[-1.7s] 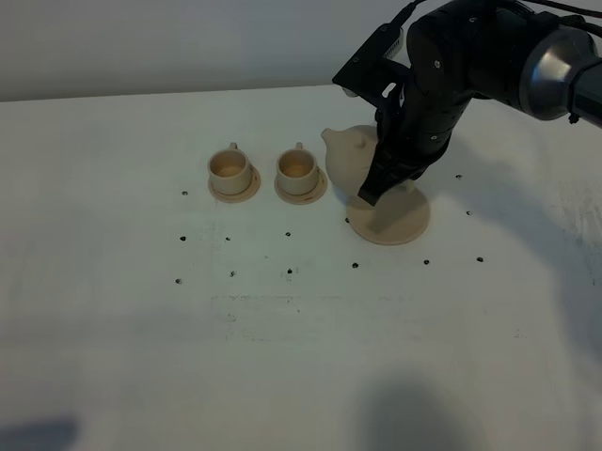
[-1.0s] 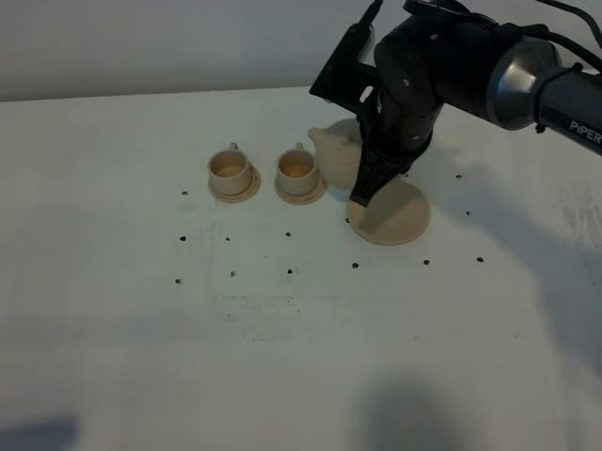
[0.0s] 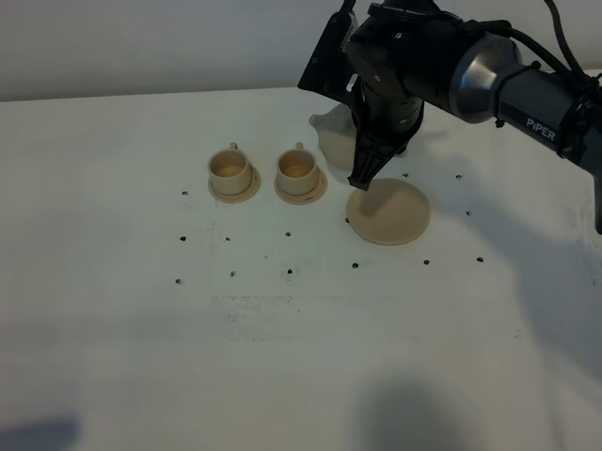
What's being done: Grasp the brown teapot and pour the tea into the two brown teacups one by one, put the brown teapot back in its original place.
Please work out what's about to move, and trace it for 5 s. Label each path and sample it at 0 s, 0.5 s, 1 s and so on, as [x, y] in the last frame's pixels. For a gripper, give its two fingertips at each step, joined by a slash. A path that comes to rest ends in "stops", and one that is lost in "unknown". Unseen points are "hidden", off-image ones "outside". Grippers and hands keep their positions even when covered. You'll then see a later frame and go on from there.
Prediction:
brown teapot: [348, 137] [345, 147] [343, 149] [340, 142] [339, 140] [340, 140] [336, 148] [337, 140] stops
black robot gripper: [385, 157]/[394, 148] [382, 163]/[390, 154] [379, 163]/[388, 153] [377, 154]/[385, 144] [377, 149]/[383, 139] [378, 147]/[383, 136] [374, 154]/[378, 142] [376, 144]/[379, 132] [377, 137]/[380, 126] stops

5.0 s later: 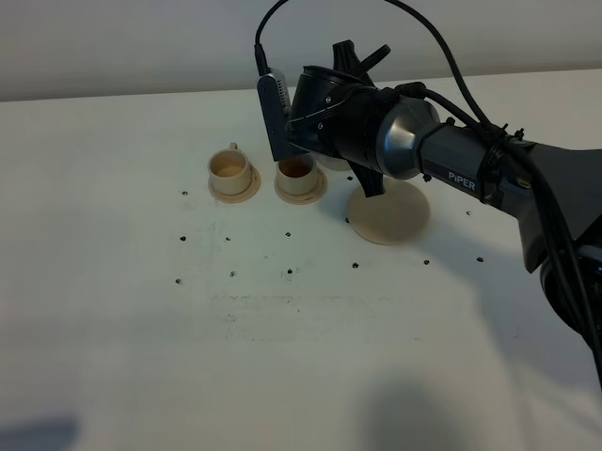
black robot gripper: [375, 135]/[376, 124] [375, 132]/[376, 120] [375, 128]/[375, 117] [375, 124]/[374, 113] [374, 122]/[372, 111] [372, 119]/[370, 108] stops

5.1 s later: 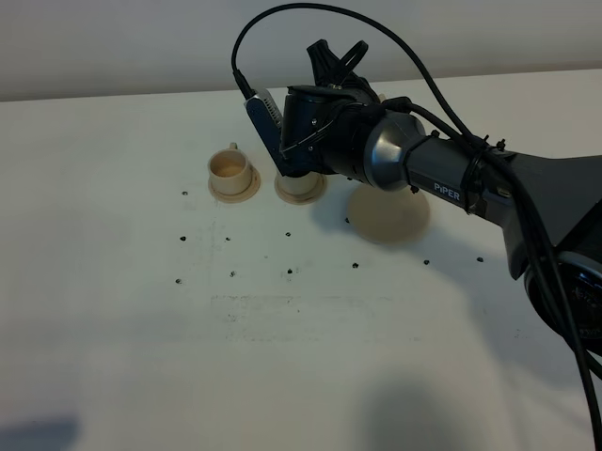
brown teapot: [336, 133] hidden hidden [329, 128] [336, 127] [337, 124] [323, 117] [309, 110] [259, 129] [254, 131] [262, 135]
black robot gripper: [370, 116]/[365, 106] [370, 124]/[367, 113] [370, 131]/[369, 120] [369, 134]/[371, 123] [373, 140]/[380, 130] [374, 142]/[384, 134] [361, 135]/[370, 127] [347, 128]/[356, 120] [299, 143]/[308, 133] [296, 138]/[301, 126] [303, 134]/[305, 123]

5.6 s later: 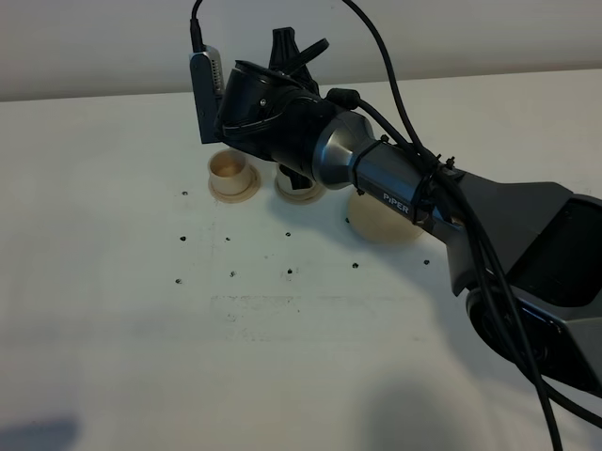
black robot gripper: [305, 122]/[305, 111] [303, 121]/[301, 110] [302, 120]/[298, 109] [299, 121]/[295, 110] [295, 114]/[290, 103] [297, 119]/[291, 109] [294, 125]/[287, 115] [292, 122]/[285, 113] [292, 116]/[283, 107] [290, 112]/[282, 104] [289, 109]/[280, 100]

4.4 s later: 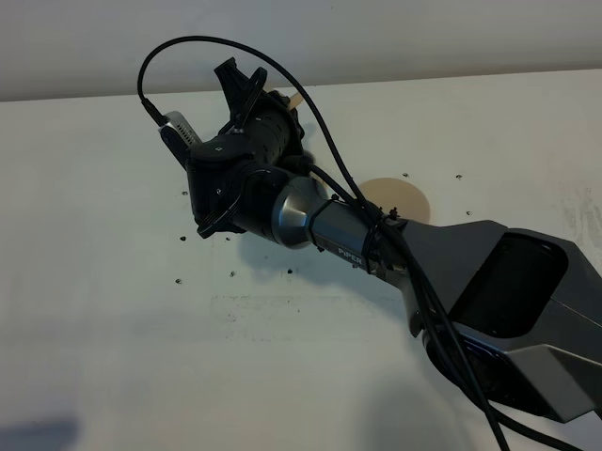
brown teapot: [260, 130] [259, 127] [259, 126] [258, 125] [257, 128] [257, 126] [256, 123] [254, 120] [253, 116] [254, 118] [254, 122]
black robot gripper: [291, 113]/[282, 104] [289, 109]/[280, 101] [288, 107]/[279, 99] [287, 106]/[278, 98] [285, 110]/[277, 102] [284, 107]/[276, 100] [282, 104]/[273, 97] [279, 101]/[270, 94] [277, 99]/[267, 92] [277, 100]/[268, 94] [279, 105]/[269, 98]

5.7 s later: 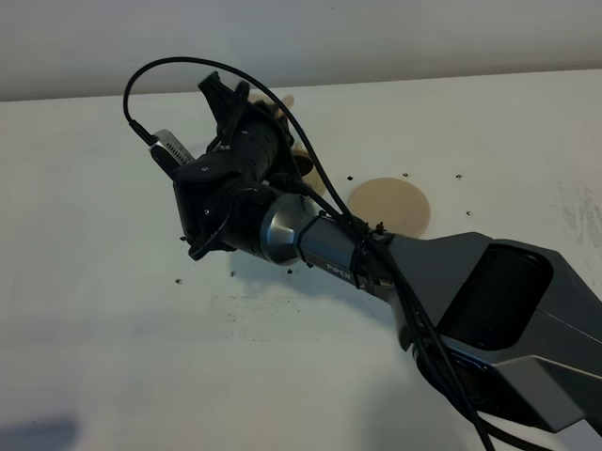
brown teapot: [254, 133] [225, 135] [202, 146] [208, 174] [217, 200] [224, 198] [252, 154] [297, 104] [333, 72] [351, 110] [368, 145]
black robot gripper: [282, 116]/[273, 108] [265, 139]/[266, 128] [243, 167]/[253, 157] [245, 201]/[256, 193] [252, 226]/[263, 217] [258, 222]/[270, 214] [286, 180]/[298, 172] [329, 132]/[341, 125] [364, 103]/[376, 96] [383, 140]/[395, 134] [401, 175]/[412, 168]

